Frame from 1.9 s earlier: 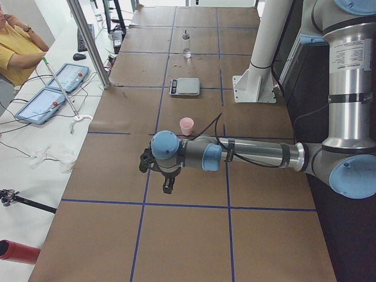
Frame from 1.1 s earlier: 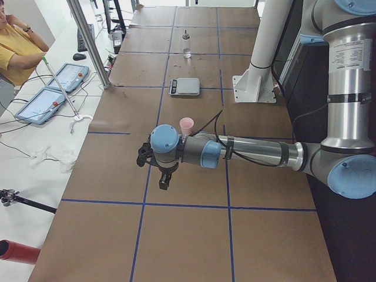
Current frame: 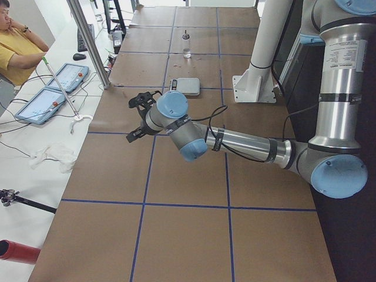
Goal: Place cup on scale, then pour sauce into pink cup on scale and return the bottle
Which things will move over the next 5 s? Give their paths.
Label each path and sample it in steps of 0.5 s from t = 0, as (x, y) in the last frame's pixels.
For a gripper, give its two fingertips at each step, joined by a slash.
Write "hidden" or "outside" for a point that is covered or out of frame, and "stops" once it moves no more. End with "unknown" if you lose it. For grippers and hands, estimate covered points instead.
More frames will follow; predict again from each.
pink cup: hidden hidden (187, 126) (187, 126) (187, 126) (187, 126) (187, 126) (187, 126) (187, 123) (185, 107) (184, 93)
robot's left gripper: (133, 139)/(150, 129) (132, 126)/(150, 117) (150, 117)/(162, 105) (162, 120)/(169, 107) (179, 125)/(181, 117) (185, 130)/(186, 124) (187, 132)/(187, 126) (188, 130)/(188, 126) (188, 127)/(188, 127) (185, 110)/(185, 110) (184, 84)/(184, 84)

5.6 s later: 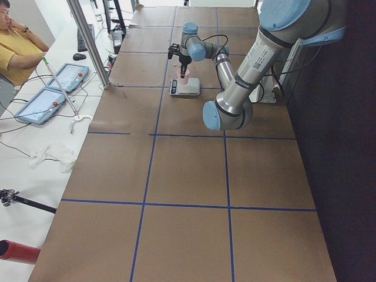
robot's left gripper: (184, 78)/(184, 78) (187, 79)/(187, 79) (187, 81)/(187, 79) (180, 85)/(184, 77) (158, 101)/(168, 93) (138, 144)/(148, 130) (148, 200)/(158, 181) (171, 207)/(177, 185) stops
robot's right gripper: (186, 5)/outside (186, 5)/outside (186, 5)/outside (186, 5)/outside (187, 9)/(186, 5) (194, 20)/(195, 17) (202, 36)/(203, 32) (203, 50)/(203, 45) (198, 52)/(198, 46) (194, 49)/(194, 43) (191, 47)/(190, 40)

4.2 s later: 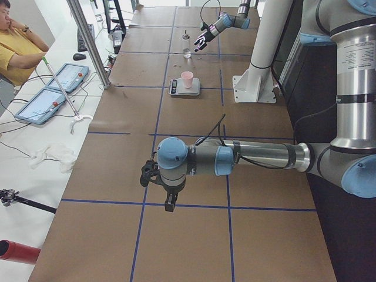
clear glass sauce bottle: (186, 46) (186, 46) (186, 46) (186, 46) (186, 46) (186, 46) (184, 42) (182, 38) (180, 38) (176, 40) (177, 49)
robot's right gripper: (196, 51)/(196, 45) (193, 48)/(193, 41) (190, 46)/(189, 39) (187, 45)/(187, 38) (186, 45)/(186, 37) (185, 45)/(185, 38) (183, 43)/(183, 38) (181, 39)/(180, 33) (176, 36)/(175, 29) (174, 42)/(173, 35) (176, 55)/(174, 46)

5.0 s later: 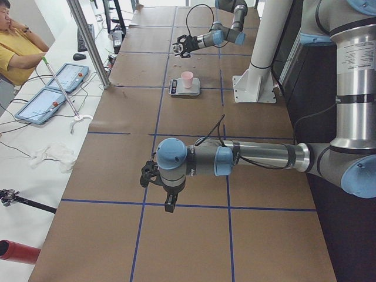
clear glass sauce bottle: (177, 49) (177, 48) (177, 47) (177, 45) (177, 43) stops

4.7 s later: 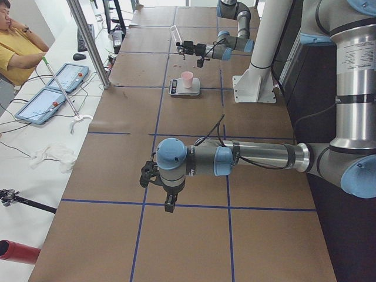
clear glass sauce bottle: (178, 41) (179, 42) (181, 44) (182, 46) (185, 49) (187, 51) (188, 49) stops
robot's right gripper: (178, 49)/(177, 45) (178, 51)/(176, 45) (179, 54)/(177, 45) (182, 51)/(180, 41) (184, 53)/(182, 46) (185, 51)/(184, 45) (184, 47)/(185, 42) stops

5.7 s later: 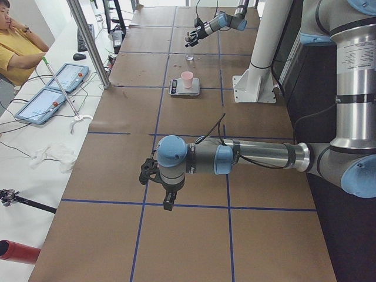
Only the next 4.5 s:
robot's right gripper: (187, 46)/(187, 39) (187, 46)/(187, 39) (187, 48)/(188, 41) (190, 51)/(190, 44) (194, 53)/(193, 45) (200, 54)/(199, 46) (205, 49)/(203, 42) (203, 44)/(201, 36) (195, 32)/(192, 25) (195, 14)/(191, 8)

